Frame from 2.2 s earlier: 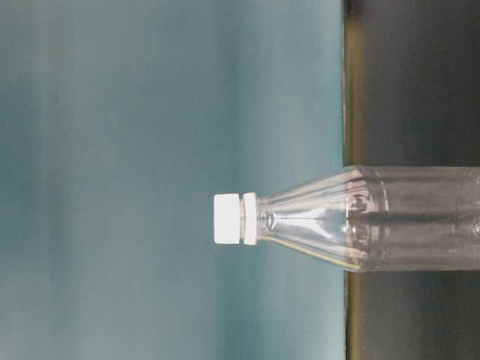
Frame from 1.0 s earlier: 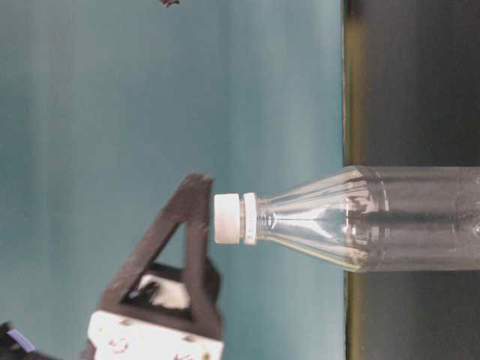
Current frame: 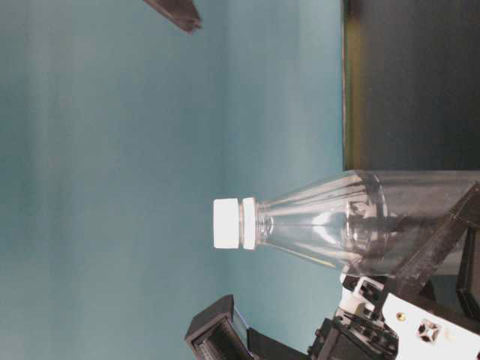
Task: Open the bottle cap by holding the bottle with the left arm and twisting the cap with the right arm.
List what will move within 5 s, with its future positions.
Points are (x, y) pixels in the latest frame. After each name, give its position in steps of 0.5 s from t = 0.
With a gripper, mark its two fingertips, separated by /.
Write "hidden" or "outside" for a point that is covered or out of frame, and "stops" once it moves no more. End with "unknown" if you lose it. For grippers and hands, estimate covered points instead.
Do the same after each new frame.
left gripper: (191, 31)/(199, 26) (164, 100)/(173, 91) (183, 194)/(199, 151) (205, 247)/(223, 187) (223, 249)/(238, 202) (229, 236)/(238, 214) (229, 223)/(234, 226) (229, 219)/(231, 233) (213, 228)/(222, 229) (155, 268)/(182, 215) (204, 258)/(215, 187)
right gripper: (478, 184)/(417, 211) (478, 186)/(421, 212) (478, 189)/(425, 214) (478, 191)/(426, 215) (478, 191)/(426, 215) (478, 192)/(426, 216) (478, 192)/(426, 216) (478, 191)/(426, 216) (478, 190)/(428, 214) (478, 194)/(430, 217) (478, 194)/(430, 217)

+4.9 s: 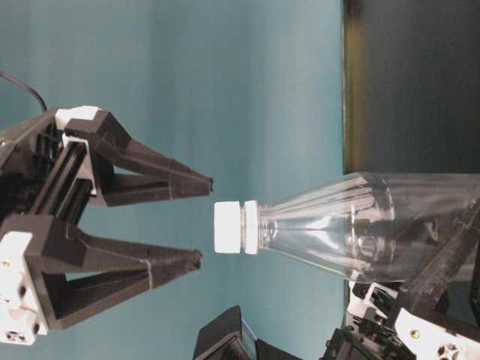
white bottle cap: (227, 227) (227, 227) (227, 234) (227, 238) (227, 232) (227, 228) (227, 225) (227, 223) stops
left gripper: (200, 259)/(211, 186) (226, 251)/(232, 192) (232, 237)/(234, 213) (237, 224)/(235, 229) (241, 212)/(233, 230) (264, 188)/(252, 213) (231, 198)/(231, 197) (156, 234)/(175, 188) (179, 246)/(195, 186) (222, 252)/(231, 185) (233, 243)/(238, 195)

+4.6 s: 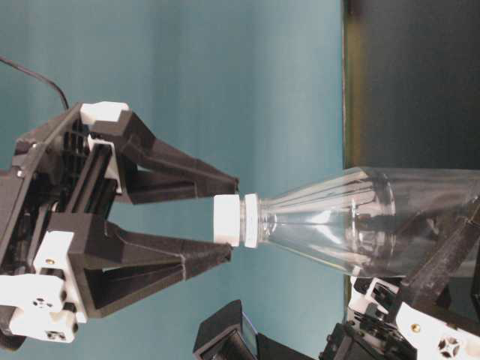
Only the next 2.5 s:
left gripper: (230, 253)/(238, 185) (234, 241)/(237, 197) (237, 230)/(237, 208) (240, 219)/(237, 219) (241, 214)/(235, 226) (242, 210)/(234, 232)

